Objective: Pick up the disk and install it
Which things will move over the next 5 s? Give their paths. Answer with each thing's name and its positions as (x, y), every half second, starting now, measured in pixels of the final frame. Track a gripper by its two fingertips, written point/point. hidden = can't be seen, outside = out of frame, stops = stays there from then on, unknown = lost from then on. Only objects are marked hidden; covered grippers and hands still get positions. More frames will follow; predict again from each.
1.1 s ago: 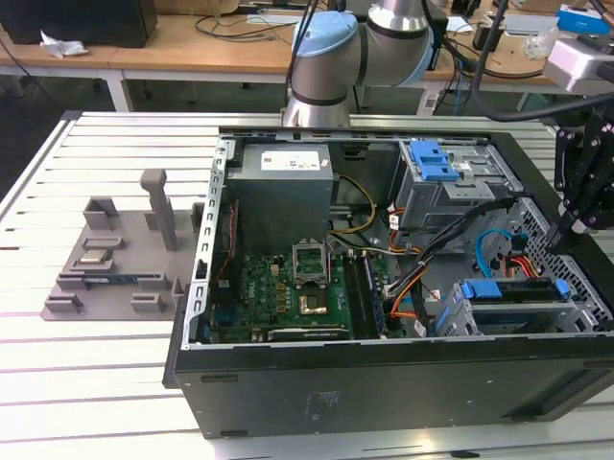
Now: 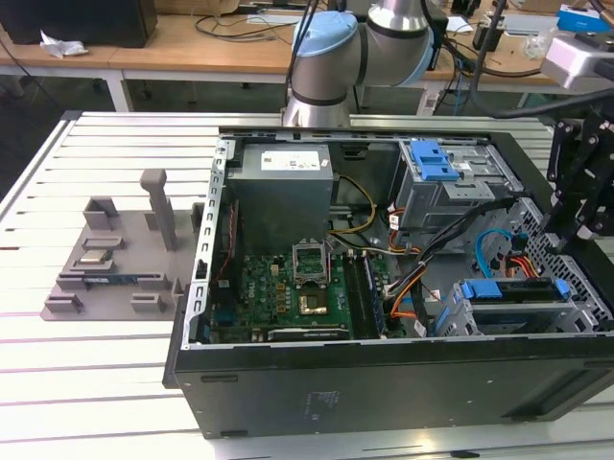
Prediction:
gripper: (552, 230)/(566, 248) (509, 228)/(520, 245) (506, 231)/(517, 248) (510, 238)/(513, 242) (516, 253)/(518, 257) (514, 261)/(517, 265) (516, 266)/(519, 271) (516, 271)/(519, 275) stops

